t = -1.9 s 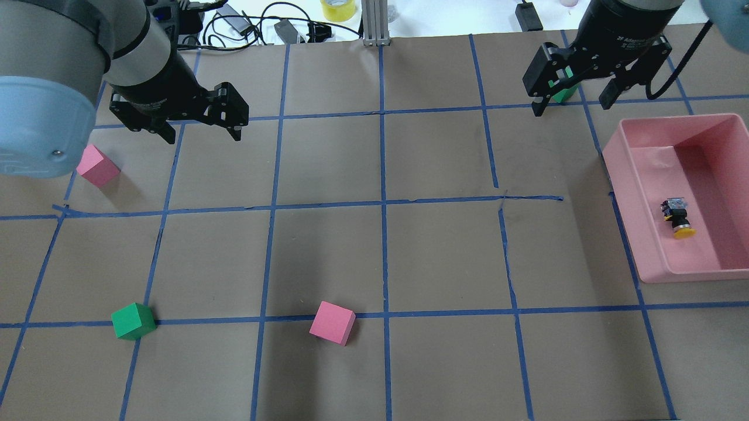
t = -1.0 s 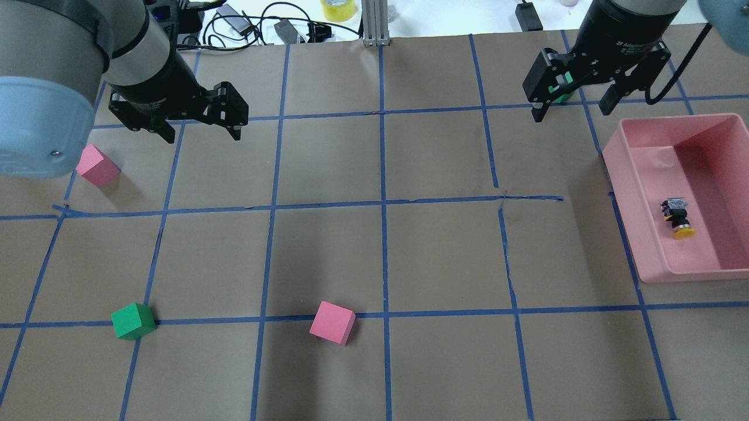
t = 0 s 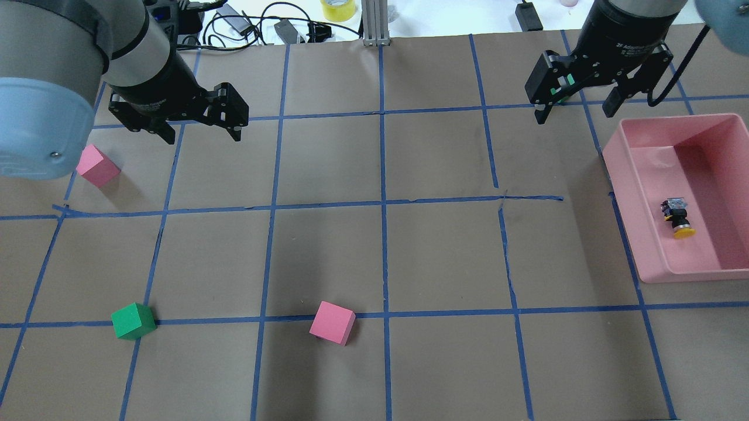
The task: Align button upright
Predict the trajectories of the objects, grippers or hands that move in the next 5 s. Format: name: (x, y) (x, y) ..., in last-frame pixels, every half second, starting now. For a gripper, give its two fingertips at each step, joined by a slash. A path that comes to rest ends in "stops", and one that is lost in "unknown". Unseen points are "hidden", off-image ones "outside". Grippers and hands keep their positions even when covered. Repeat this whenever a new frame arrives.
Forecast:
yellow-capped black push button: (678, 218) (678, 218) (678, 218) (678, 218) (678, 218) (678, 218) (678, 218) (679, 216) (684, 195) (671, 154) (561, 143)
robot's left gripper: (175, 139)/(236, 135) (177, 142)/(238, 139) (179, 143)/(239, 140) (176, 143)/(235, 140) (187, 138)/(243, 135) (190, 145)/(246, 141) (173, 136)/(234, 131) (163, 141)/(227, 135) stops
robot's right gripper: (541, 119)/(604, 113) (552, 117)/(616, 118) (624, 130)/(683, 134) (663, 148)/(714, 146) (667, 172)/(715, 173) (654, 191)/(700, 195) (651, 200)/(697, 203) (658, 204)/(685, 205) (680, 180)/(702, 180) (682, 132)/(706, 132) (547, 127)/(568, 129)

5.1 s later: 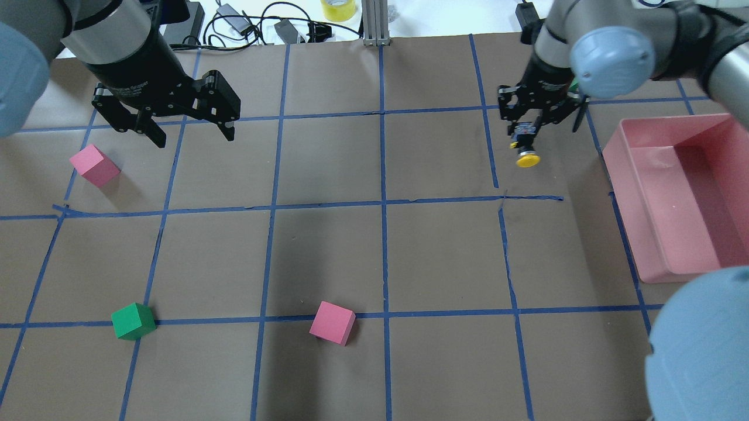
yellow-capped black push button: (525, 145) (423, 166) (392, 177) (375, 178) (370, 180) stops
robot's left gripper: (166, 143)/(229, 136) (166, 143)/(230, 136) (167, 143)/(230, 137) (168, 144)/(231, 137) (170, 144)/(232, 138) (201, 152)/(258, 147) (250, 171)/(302, 169) (303, 194)/(350, 193) (323, 188)/(366, 187) (341, 196)/(379, 193) (355, 200)/(388, 198)
robot's right gripper: (515, 131)/(536, 133) (411, 153)/(429, 156) (380, 164)/(398, 167) (365, 164)/(382, 167) (364, 167)/(382, 170) (356, 150)/(397, 158) (419, 144)/(465, 147) (485, 130)/(539, 132) (502, 121)/(561, 121) (508, 124)/(569, 124) (513, 122)/(575, 123)

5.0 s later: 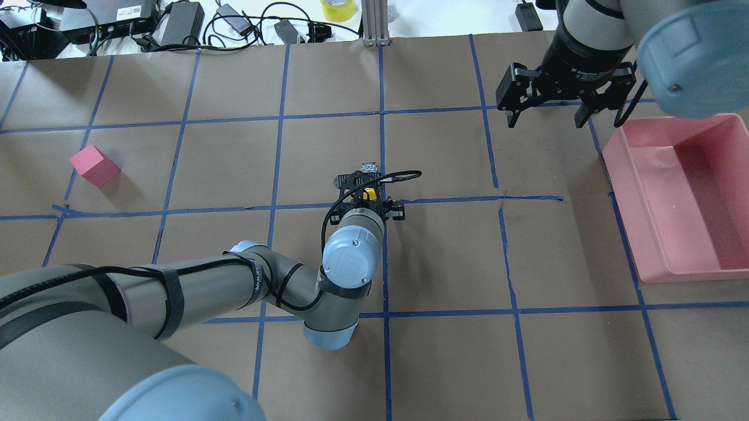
yellow-capped black push button: (370, 181) (370, 181) (370, 181) (372, 174) (376, 169) (381, 172) (384, 176) (382, 190) stops
robot's left gripper: (354, 201)/(387, 199) (362, 190)/(394, 188) (359, 190)/(386, 189) (363, 188)/(380, 188) (369, 171)/(387, 172) (377, 164)/(396, 165) (369, 191)/(388, 191) (377, 199)/(396, 196) (370, 203)/(388, 197) (375, 200)/(393, 193) (378, 203)/(396, 196)

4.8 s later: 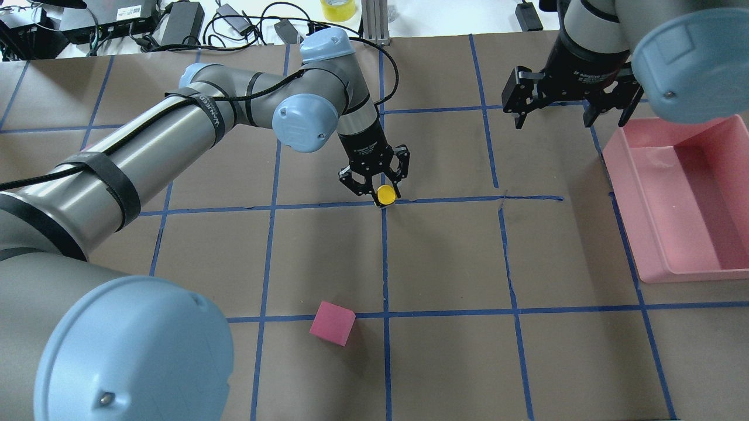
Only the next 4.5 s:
robot's left gripper: (378, 202)/(396, 195) (369, 203)/(403, 189) (341, 175)/(384, 161) (278, 140)/(332, 132) (215, 120)/(280, 114) (204, 115)/(267, 120) (182, 96)/(242, 98) (176, 102)/(237, 105) (175, 108)/(236, 110) (175, 109)/(236, 112)

